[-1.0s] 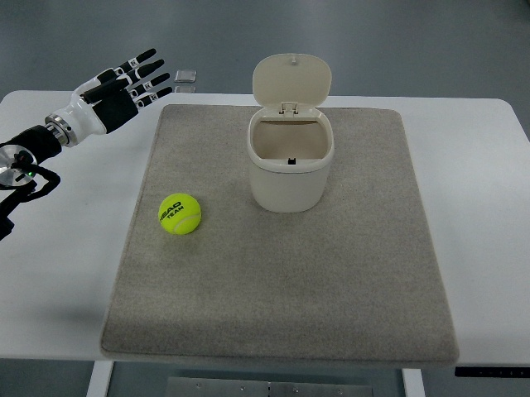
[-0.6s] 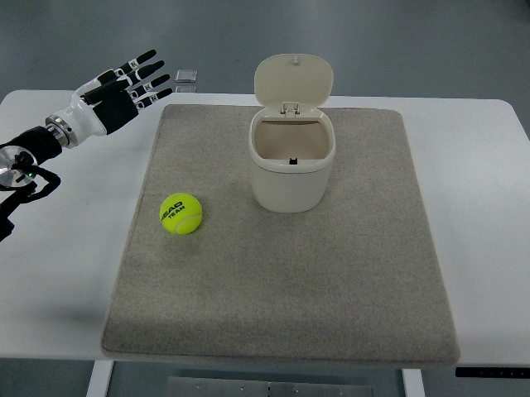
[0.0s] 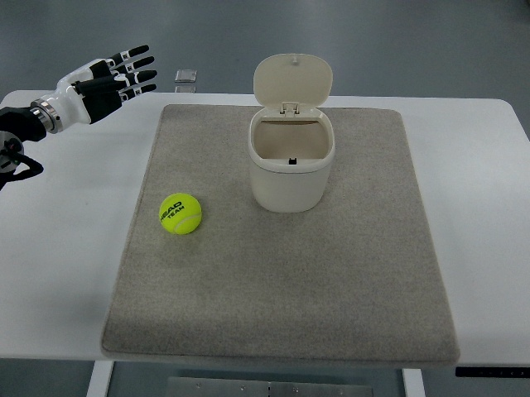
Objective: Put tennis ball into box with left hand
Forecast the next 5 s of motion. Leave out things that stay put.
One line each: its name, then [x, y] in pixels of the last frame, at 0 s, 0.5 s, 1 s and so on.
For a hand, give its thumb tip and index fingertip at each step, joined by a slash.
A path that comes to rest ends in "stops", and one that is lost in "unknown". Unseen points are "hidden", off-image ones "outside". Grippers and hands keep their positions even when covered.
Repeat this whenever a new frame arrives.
yellow tennis ball: [181, 213] [181, 213] [181, 213] [181, 213] [181, 213] [181, 213] [181, 213] [181, 213] [177, 206] [163, 163] [192, 119]
black and white robot hand: [155, 74]/[147, 48] [138, 90]/[135, 34] [132, 142]/[146, 76] [123, 166]/[152, 99] [115, 191]/[157, 123] [110, 210]/[163, 149] [139, 226]/[193, 175] [160, 233]/[203, 202] [162, 223]/[197, 197] [147, 182]/[183, 153] [175, 137]/[216, 109]

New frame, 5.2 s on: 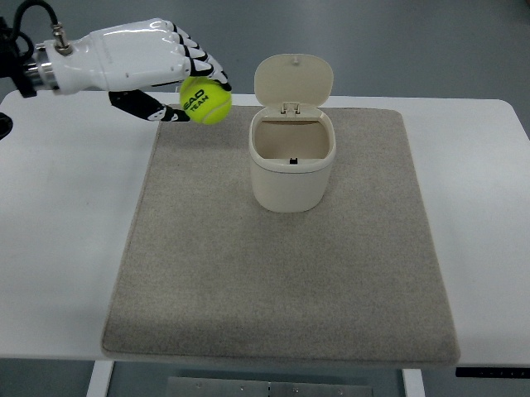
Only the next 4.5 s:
yellow tennis ball: [205, 99] [259, 112] [275, 131] [289, 149] [279, 155] stops
black and white robot hand: [188, 117]/[230, 88] [240, 128]/[285, 104] [246, 140]/[302, 105] [248, 150]/[315, 104] [189, 131]/[228, 56] [154, 112]/[147, 30] [135, 98]/[125, 35] [118, 84]/[111, 49] [117, 84]/[115, 57] [112, 79]/[116, 52]

